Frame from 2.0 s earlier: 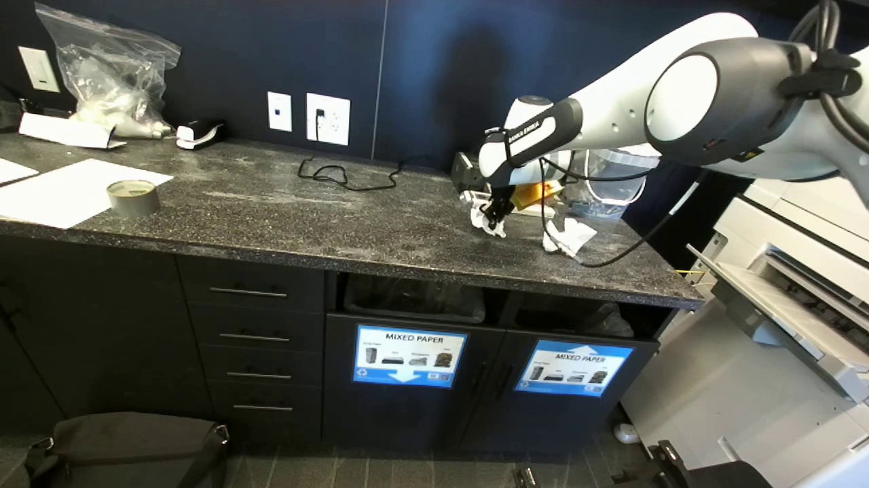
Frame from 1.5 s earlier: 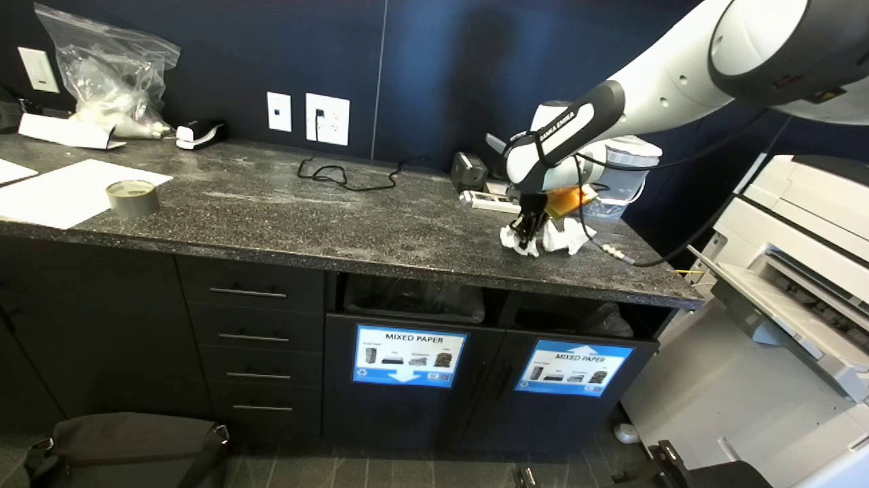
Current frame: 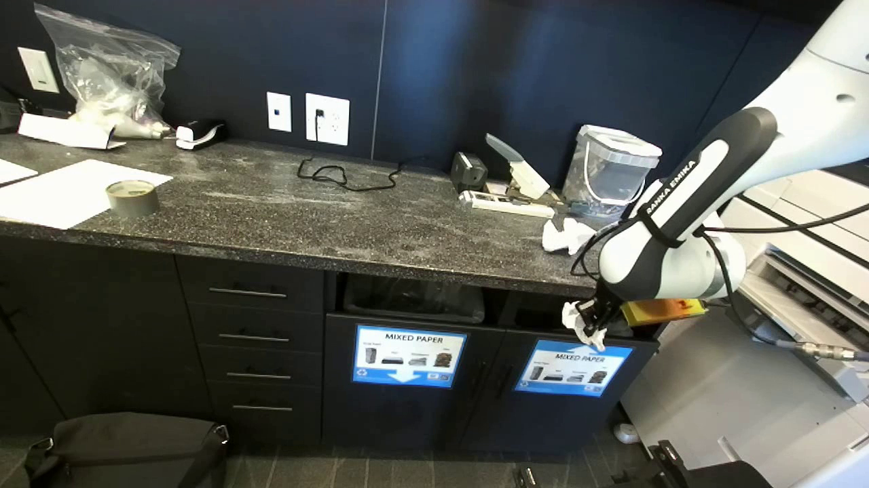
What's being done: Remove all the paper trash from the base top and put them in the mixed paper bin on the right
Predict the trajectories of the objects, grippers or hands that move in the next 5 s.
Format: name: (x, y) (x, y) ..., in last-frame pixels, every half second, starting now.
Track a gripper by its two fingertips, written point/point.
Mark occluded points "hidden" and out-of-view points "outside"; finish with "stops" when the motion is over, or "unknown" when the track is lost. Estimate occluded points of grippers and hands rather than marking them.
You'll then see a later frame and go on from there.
crumpled white paper: (584, 325) (571, 327) (555, 321) hidden hidden hidden hidden hidden hidden hidden hidden
gripper: (590, 332)/(587, 333) (578, 336)/(575, 336) (563, 336)/(560, 336) (551, 331)/(549, 330) (545, 323)/(543, 322) (540, 315)/(537, 315) (541, 318)/(534, 316) (554, 318)/(530, 312) (564, 314)/(533, 310) (556, 314)/(525, 319) (568, 305)/(539, 316)

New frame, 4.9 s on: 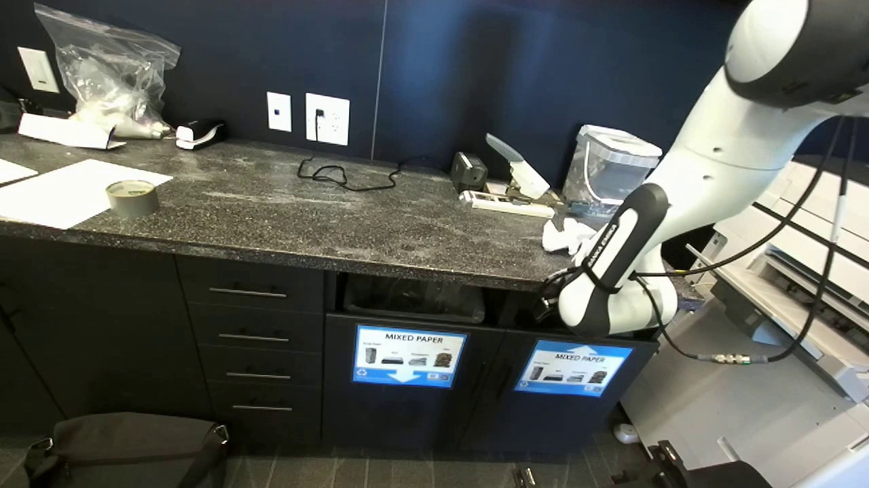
crumpled white paper: (568, 236) (568, 236) (568, 236) (568, 236) (568, 236) (568, 236) (564, 235) (557, 235) (551, 236) stops
gripper: (564, 308)/(535, 318) (596, 273)/(566, 284) (599, 245)/(567, 246) (592, 227)/(561, 223) (584, 233)/(553, 225) (580, 233)/(549, 223) (578, 236)/(547, 225) (573, 241)/(542, 230) (566, 242)/(538, 233) (555, 239)/(543, 235) (551, 239)/(546, 238)

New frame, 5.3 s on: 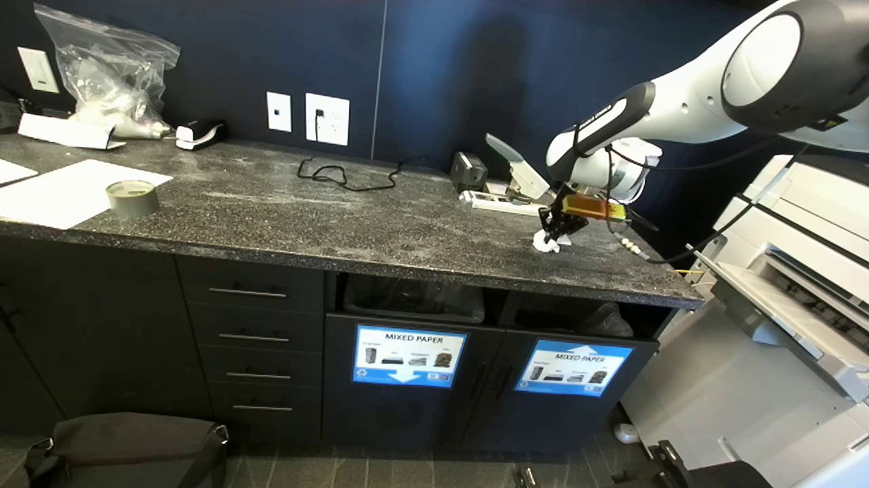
crumpled white paper: (550, 241) (564, 253) (585, 280) (591, 302) (594, 323) (575, 331) hidden hidden hidden hidden hidden
gripper: (553, 242)/(548, 242) (567, 256)/(563, 256) (593, 284)/(588, 285) (610, 322)/(604, 323) (605, 333)/(599, 333) (578, 339)/(572, 338) (561, 328)/(556, 326) (547, 321)/(543, 319) (548, 319)/(543, 317) (552, 317)/(543, 313) (556, 318)/(530, 309)

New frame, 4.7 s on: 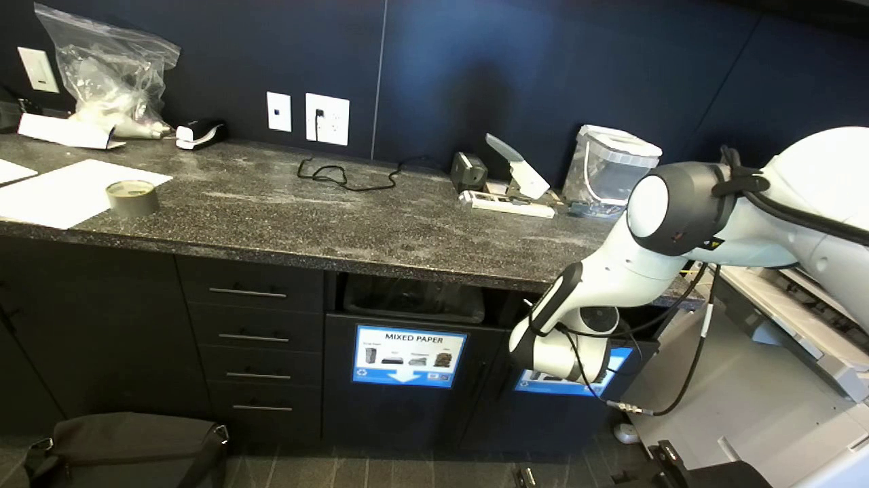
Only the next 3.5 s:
gripper: (554, 317)/(539, 312) (558, 318)/(529, 309) (564, 317)/(532, 313) (569, 313)/(537, 316) (592, 308)/(562, 316) (633, 288)/(598, 293) (713, 243)/(666, 246) outside/(790, 188)

